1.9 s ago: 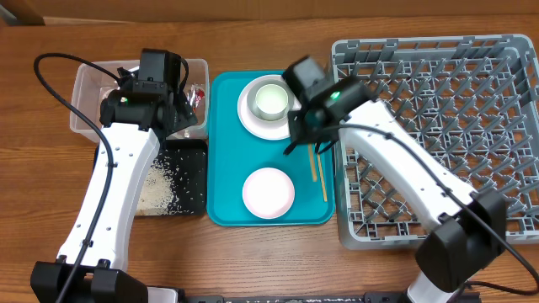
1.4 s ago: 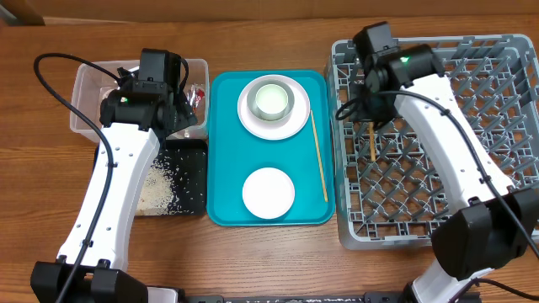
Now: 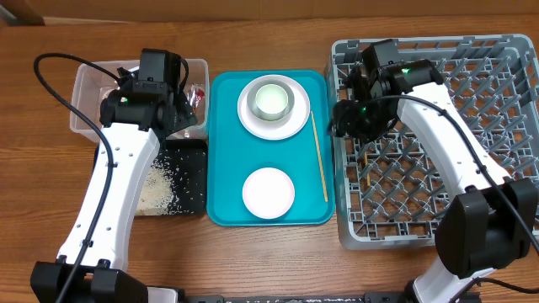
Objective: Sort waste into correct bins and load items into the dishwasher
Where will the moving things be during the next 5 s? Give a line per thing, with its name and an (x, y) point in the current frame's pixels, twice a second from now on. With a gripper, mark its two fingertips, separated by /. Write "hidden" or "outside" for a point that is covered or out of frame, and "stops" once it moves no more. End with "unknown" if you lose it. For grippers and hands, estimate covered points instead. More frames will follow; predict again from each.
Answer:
robot's right gripper: (325, 134)/(345, 135) (292, 154)/(308, 152) (300, 151)/(311, 150) (301, 154)/(313, 153) (303, 167)/(317, 165) (303, 168)/(316, 166) (309, 168)/(325, 164) (304, 164)/(320, 161) (300, 166)/(316, 164) (301, 163)/(318, 160) (307, 162)/(324, 162)

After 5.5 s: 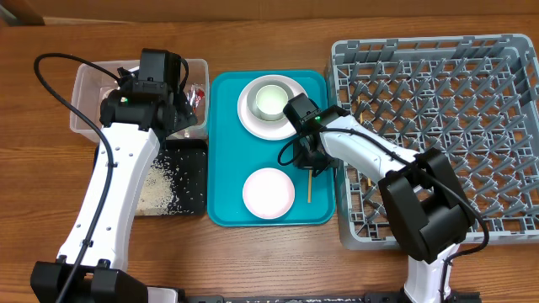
wooden chopstick: (312, 157) (330, 139) (348, 121) (382, 125) (382, 135) (378, 146) stops
robot's right gripper: (309, 164)/(314, 164) (316, 161)/(316, 161) (351, 125)/(351, 125) (385, 125)/(386, 125) (384, 133)/(387, 133) (376, 134)/(394, 134) (352, 89)/(367, 91) (258, 78)/(267, 74) (255, 102)/(268, 96) (256, 105)/(264, 102) (259, 110)/(266, 107)

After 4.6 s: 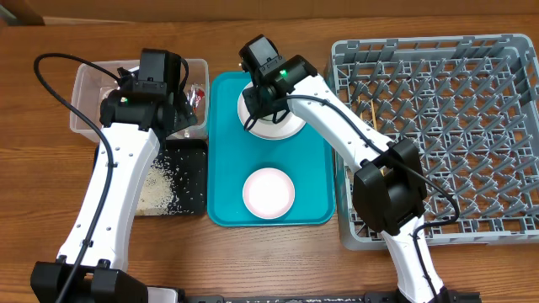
robot's right gripper: (257, 107)/(265, 104) (260, 112)/(267, 109) (261, 112)/(267, 109) (261, 112)/(268, 110) (263, 111)/(265, 110) (264, 86)/(264, 86) (280, 81)/(292, 77) (256, 111)/(269, 103) (257, 116)/(266, 110) (261, 113)/(269, 108) (265, 114)/(277, 105)

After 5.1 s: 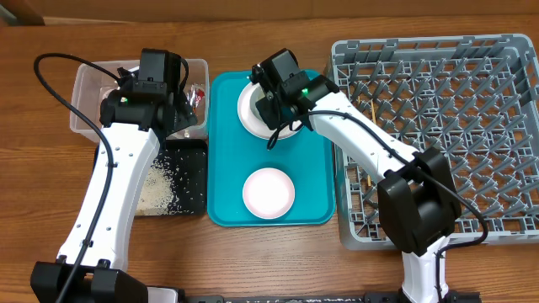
white cup: hidden hidden hidden hidden hidden hidden (372, 39) (358, 62) (358, 74) (384, 78) (381, 66)
robot's right gripper: (261, 112)/(274, 103) (248, 116)/(261, 106) (251, 115)/(263, 105) (259, 113)/(265, 108) (267, 111)/(267, 111) (291, 62)/(291, 62) (379, 38)/(379, 38) (363, 59)/(363, 59) (364, 71)/(364, 71) (392, 74)/(392, 74) (387, 63)/(387, 63)

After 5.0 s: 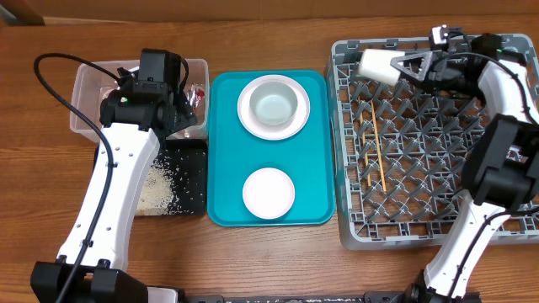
white cup: (381, 66) (372, 68) (363, 70) (366, 72) (376, 77) (377, 82) (378, 83) (378, 84) (381, 88) stops
robot's right gripper: (387, 63)/(387, 63) (377, 70)/(377, 70) (372, 70)/(371, 70) (377, 73)/(377, 73) (402, 77)/(398, 85) (414, 82)/(415, 90) (387, 60)/(387, 60) (366, 51)/(367, 51) (379, 76)/(380, 76) (380, 82)/(385, 82) (311, 80)/(329, 79)

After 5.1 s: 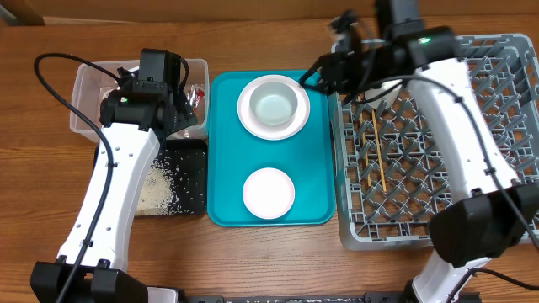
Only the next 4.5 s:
grey bowl: (273, 103) hidden hidden hidden hidden hidden hidden (360, 81) (370, 103) (366, 112)
robot's right gripper: (298, 87)/(313, 85) (245, 107)/(263, 98) (241, 113)/(256, 106) (244, 116)/(258, 109) (252, 119)/(260, 116) (258, 120)/(260, 119) (256, 114)/(256, 114) (344, 69)/(344, 69) (384, 100)/(384, 100) (372, 104)/(372, 104)

